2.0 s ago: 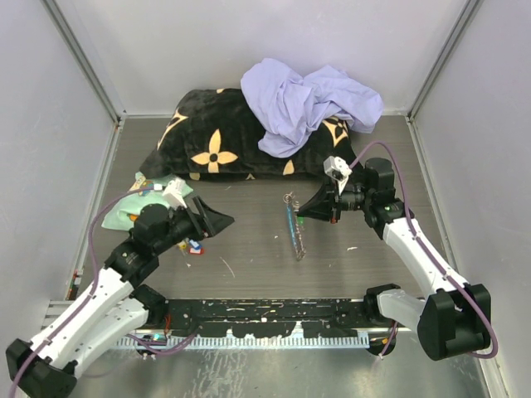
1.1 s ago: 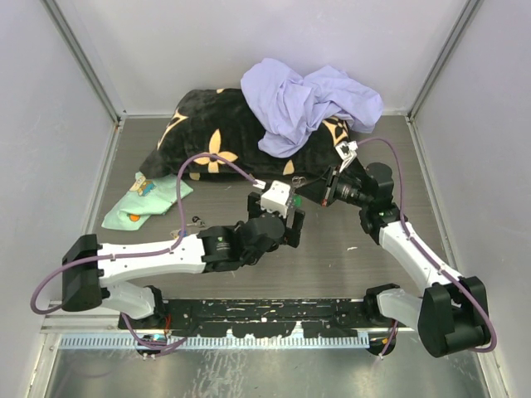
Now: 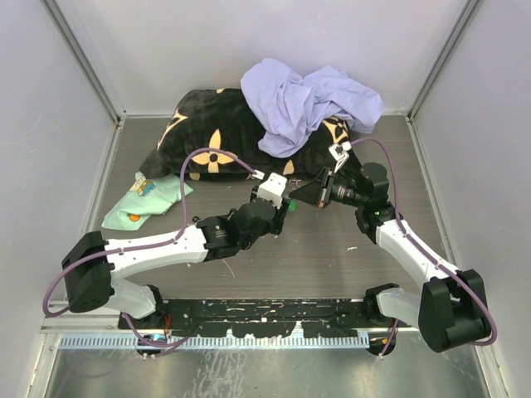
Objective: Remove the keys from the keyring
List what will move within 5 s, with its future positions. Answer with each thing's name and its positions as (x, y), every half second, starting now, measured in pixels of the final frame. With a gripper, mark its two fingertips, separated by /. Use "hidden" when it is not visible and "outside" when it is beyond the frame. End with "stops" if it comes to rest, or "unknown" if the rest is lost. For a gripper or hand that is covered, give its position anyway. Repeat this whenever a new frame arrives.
metal keyring holder with blue handle: (284, 201) (279, 209) (277, 217) (277, 222) (277, 227) (280, 229) (284, 230) (284, 228) (283, 223) (282, 214) (276, 199)
key with green tag: (292, 204) (291, 210) (282, 218) (277, 221) (275, 224) (278, 229) (281, 234) (282, 234) (284, 227) (285, 220) hidden
robot's left gripper: (271, 206)/(285, 212) (277, 215)/(282, 218) (271, 221)/(275, 224) (273, 226)/(276, 228) (276, 232)/(278, 234) (278, 237)/(281, 240) (280, 240)/(283, 244) (282, 238)/(286, 242) (281, 233)/(285, 237) (275, 221)/(280, 226) (265, 204)/(269, 210)
robot's right gripper: (290, 194)/(290, 194) (292, 193)/(293, 192) (297, 208)/(299, 195) (304, 236)/(300, 208) (302, 236)/(299, 217) (298, 236)/(294, 218) (297, 237)/(295, 228) (296, 236)/(294, 228) (296, 237)/(294, 226) (297, 240)/(292, 223) (287, 233)/(284, 216)

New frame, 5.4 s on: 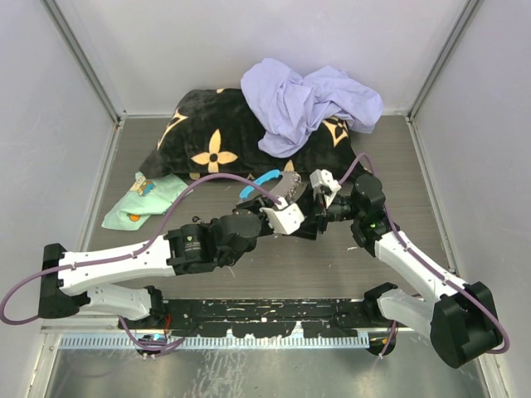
metal keyring holder with blue handle: (272, 187) (271, 180) (271, 174) (275, 176) (274, 175) (272, 178) (273, 182) (276, 184) (277, 186) (276, 188) (271, 198)
robot's left gripper: (263, 197)/(266, 203) (261, 190)/(265, 195) (261, 186)/(266, 192) (268, 187)/(272, 193) (266, 187)/(270, 192) (264, 191)/(269, 196) (267, 195)/(272, 200) (269, 197)/(274, 202) (271, 197)/(276, 202) (269, 197)/(274, 202) (263, 206)/(268, 210)
robot's right gripper: (282, 232)/(280, 217) (284, 231)/(281, 216) (289, 232)/(286, 216) (288, 230)/(286, 215) (286, 217)/(288, 202) (286, 212)/(289, 195) (284, 211)/(288, 196) (284, 207)/(288, 194) (286, 202)/(287, 197) (285, 204)/(286, 202) (286, 213)/(286, 210)

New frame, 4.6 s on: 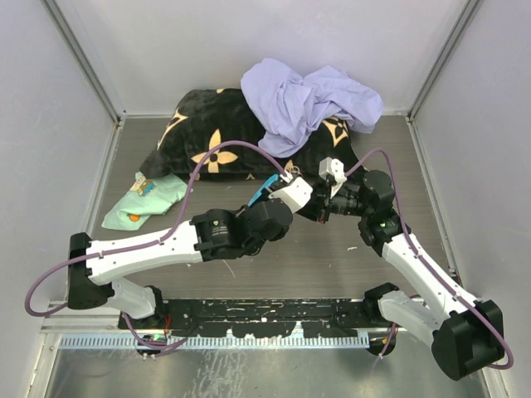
metal keyring holder with blue handle: (275, 188) (270, 201) (269, 210) (268, 218) (264, 234) (261, 230) (265, 222) (275, 223) (278, 218) (278, 211) (274, 197)
key with green tag: hidden (287, 210) (283, 220) (279, 230) (276, 232) (275, 226) (273, 220) (274, 220) (278, 215) (281, 207) (288, 202)
robot's left gripper: (268, 198)/(273, 203) (261, 208)/(266, 213) (258, 222)/(262, 226) (258, 224)/(262, 229) (248, 219)/(262, 235) (244, 221)/(261, 239) (248, 216)/(265, 228) (256, 220)/(268, 231) (261, 218)/(267, 238) (258, 199)/(267, 219) (242, 202)/(257, 229)
robot's right gripper: (286, 207)/(286, 205) (285, 214)/(285, 212) (279, 232)/(279, 230) (274, 237)/(274, 235) (274, 234)/(273, 233) (272, 228)/(272, 228) (270, 221)/(271, 222) (271, 217)/(272, 219) (276, 212)/(276, 214) (278, 210)/(278, 212) (289, 208)/(289, 206)

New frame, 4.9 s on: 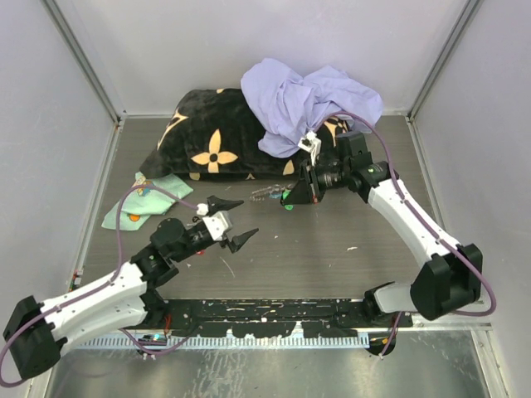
metal keyring holder with blue handle: (272, 193) (282, 212) (290, 227) (292, 226) (290, 223) (291, 228) (293, 231) (293, 231) (293, 231) (287, 234) (257, 242)
key with green tag: (287, 200) (293, 209) (297, 215) (297, 213) (297, 212) (300, 215) (301, 218) (301, 217) (302, 215) (298, 215) (272, 231)
robot's left gripper: (244, 202)/(258, 228) (258, 212)/(270, 240) (260, 218)/(275, 236) (266, 229)/(283, 237) (270, 228)/(289, 228) (241, 199)/(259, 219) (260, 213)/(268, 240) (274, 215)/(279, 231) (283, 220)/(285, 234) (278, 229)/(279, 231) (252, 216)/(253, 217)
robot's right gripper: (284, 203)/(285, 202) (299, 220)/(298, 217) (299, 220)/(299, 218) (298, 216)/(298, 214) (297, 214)/(297, 212) (302, 220)/(301, 218) (301, 224)/(301, 221) (300, 222)/(300, 220) (301, 221)/(300, 218) (301, 219)/(300, 217) (296, 223)/(295, 207)

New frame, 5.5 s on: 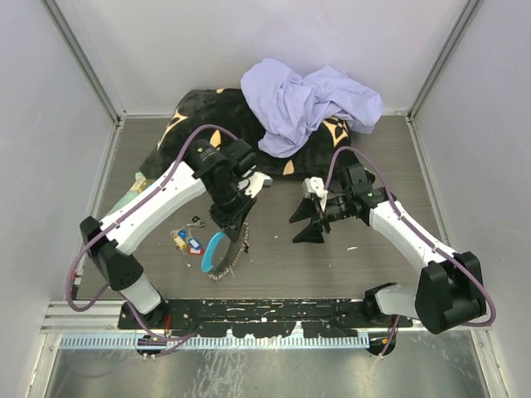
metal keyring holder with blue handle: (226, 250) hidden hidden hidden (216, 180) (231, 169) (237, 169) (239, 170) stops
key with green tag: (246, 247) hidden hidden hidden hidden (259, 197) (264, 199) (266, 202) stops
robot's left gripper: (234, 239)/(235, 240) (236, 213)/(238, 215) (219, 184)/(221, 186) (220, 180)/(220, 183) (222, 189)/(222, 191) (236, 182)/(236, 184) (242, 183)/(241, 185) (243, 184)/(242, 186) stops
robot's right gripper: (292, 241)/(289, 222) (270, 242)/(268, 224) (261, 222)/(265, 202) (263, 221)/(266, 198) (265, 221)/(261, 200) (268, 225)/(261, 207) (275, 205)/(272, 191) (268, 204)/(267, 189) (267, 202)/(266, 190) (265, 203)/(264, 190) (262, 201)/(262, 191)

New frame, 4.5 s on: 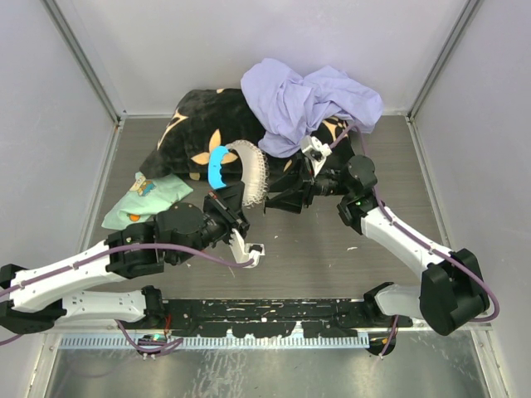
metal keyring holder with blue handle: (240, 172) (240, 173) (240, 174) (241, 175) (234, 192) (258, 205) (285, 219) (293, 226) (299, 233) (298, 229) (295, 223)
robot's left gripper: (244, 185)/(243, 187) (245, 187)/(244, 189) (245, 187)/(244, 189) (245, 188)/(244, 190) (238, 202)/(238, 204) (254, 220)/(255, 223) (254, 222)/(266, 244) (239, 221)/(257, 244) (248, 227)/(260, 243) (268, 232)/(273, 240) (266, 227)/(272, 236)
robot's right gripper: (265, 203)/(264, 190) (262, 201)/(262, 191) (260, 207)/(259, 196) (258, 206)/(257, 205) (264, 198)/(265, 197) (289, 216)/(289, 215) (301, 209)/(301, 208) (301, 202)/(301, 200) (302, 214)/(302, 213) (303, 225)/(303, 224) (307, 215)/(306, 213)

